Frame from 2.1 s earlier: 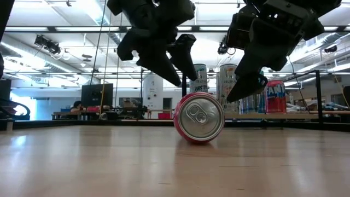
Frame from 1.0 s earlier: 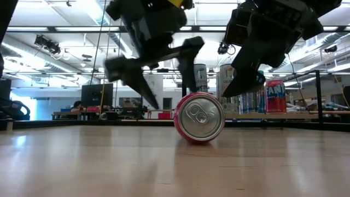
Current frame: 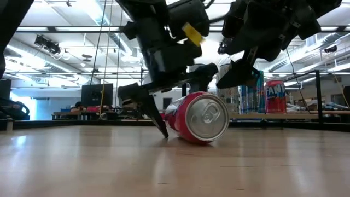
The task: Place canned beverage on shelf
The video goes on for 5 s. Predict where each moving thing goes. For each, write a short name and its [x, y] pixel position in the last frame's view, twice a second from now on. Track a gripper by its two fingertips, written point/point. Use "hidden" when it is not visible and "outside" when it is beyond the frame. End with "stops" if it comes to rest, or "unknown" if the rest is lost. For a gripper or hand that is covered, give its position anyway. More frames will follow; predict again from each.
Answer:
red Fanta can: [195, 118] [211, 118] [211, 118] [214, 118] [217, 118] [221, 118] [215, 117] [222, 88] [234, 70] [245, 56] [244, 53]
robot's left gripper: [204, 121]/[167, 136] [201, 118]/[167, 130] [208, 113]/[175, 128] [214, 98]/[177, 114] [219, 105]/[180, 122] [220, 109]/[180, 125] [209, 111]/[178, 123] [207, 88]/[187, 96] [219, 72]/[216, 80] [225, 62]/[228, 68] [225, 59]/[231, 64]
robot's right gripper: [227, 54]/[219, 87] [236, 43]/[223, 83] [247, 40]/[232, 85] [249, 39]/[233, 85] [246, 37]/[230, 83] [246, 37]/[230, 83] [245, 37]/[230, 82] outside/[237, 32] outside/[245, 24] [253, 19]/[247, 36] [259, 31]/[256, 46]

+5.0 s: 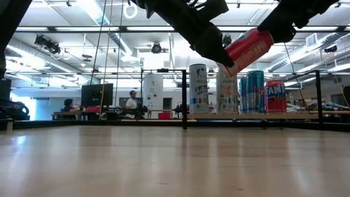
red Fanta can: [244, 53] [241, 51] [243, 48] [242, 49] [244, 48] [258, 47] [277, 48] [293, 57] [292, 71] [292, 85] [289, 90]
robot's left gripper: [225, 59]/[231, 64] [222, 57]/[229, 63] [224, 54]/[231, 60] [224, 55]/[231, 60] [224, 54]/[232, 61] [218, 49]/[225, 55] [206, 34]/[212, 37] [202, 38]/[207, 41] [185, 40]/[189, 42] [174, 45]/[176, 43] [169, 47]/[170, 41]
robot's right gripper: [259, 31]/[256, 46] [248, 21]/[257, 45] [246, 29]/[257, 53] [247, 33]/[256, 52] [249, 35]/[257, 52] [259, 41]/[266, 56] [285, 39]/[289, 46] [304, 47]/[303, 50] [296, 63]/[296, 63] [293, 74]/[293, 78] [284, 75]/[286, 80]

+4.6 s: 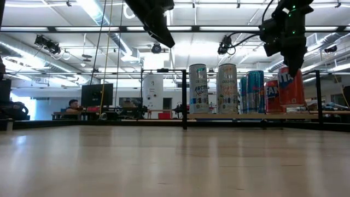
red Fanta can: [291, 88] [288, 91] [284, 94] [284, 94] [284, 94] [284, 94] [284, 94] [284, 94] [284, 94] [285, 94] [287, 94]
robot's right gripper: [292, 76]/[292, 80] [283, 76]/[286, 80] [284, 85]/[287, 88] [285, 84]/[289, 88] [285, 83]/[289, 88] [281, 69]/[291, 75] [273, 70]/[295, 73] [272, 75]/[295, 76] [274, 75]/[296, 76] [273, 81]/[294, 82] [279, 81]/[288, 82]

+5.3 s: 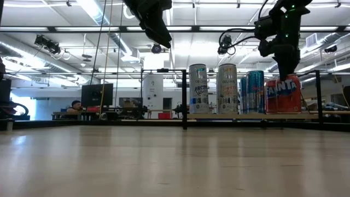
robot's right gripper: [284, 81]/[287, 82] [283, 80]/[281, 82] [285, 81]/[283, 83] [284, 81]/[284, 83] [281, 76]/[290, 78] [280, 75]/[300, 78] [280, 82]/[298, 83] [287, 82]/[292, 83] stops

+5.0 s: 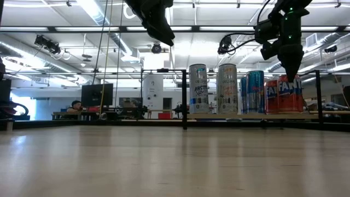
robot's left gripper: [172, 45]/[174, 39] [172, 45]/[174, 39] [172, 45]/[173, 39] [172, 46]/[174, 39] [169, 46]/[171, 39] [169, 47]/[171, 39] [169, 47]/[170, 40] [168, 47]/[170, 40] [168, 47]/[170, 40] [168, 47]/[170, 40] [165, 50]/[165, 43]
robot's right gripper: [290, 82]/[291, 84] [290, 82]/[290, 83] [287, 82]/[288, 83] [265, 49]/[270, 54] [266, 41]/[274, 50] [274, 55]/[294, 61] [277, 68]/[299, 71] [277, 77]/[299, 77] [281, 81]/[299, 79] [287, 80]/[302, 79] [285, 80]/[299, 79]

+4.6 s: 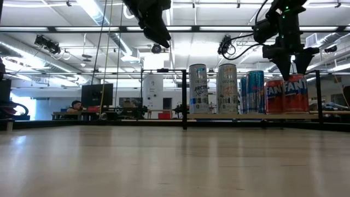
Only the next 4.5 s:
red Fanta can: [296, 94] [291, 94] [287, 94] stops
robot's left gripper: [168, 47]/[170, 40] [165, 50]/[166, 43] [165, 50]/[166, 43] [165, 50]/[166, 43] [166, 49]/[167, 42] [153, 32]/[154, 21] outside outside [101, 20]/outside [101, 59]/[82, 44]
robot's right gripper: [287, 80]/[302, 79] [283, 79]/[297, 79] [280, 79]/[290, 80] [279, 79]/[289, 80] [278, 79]/[290, 80] [262, 58]/[275, 66] [255, 17]/[261, 31] outside outside [298, 5]/[289, 25]

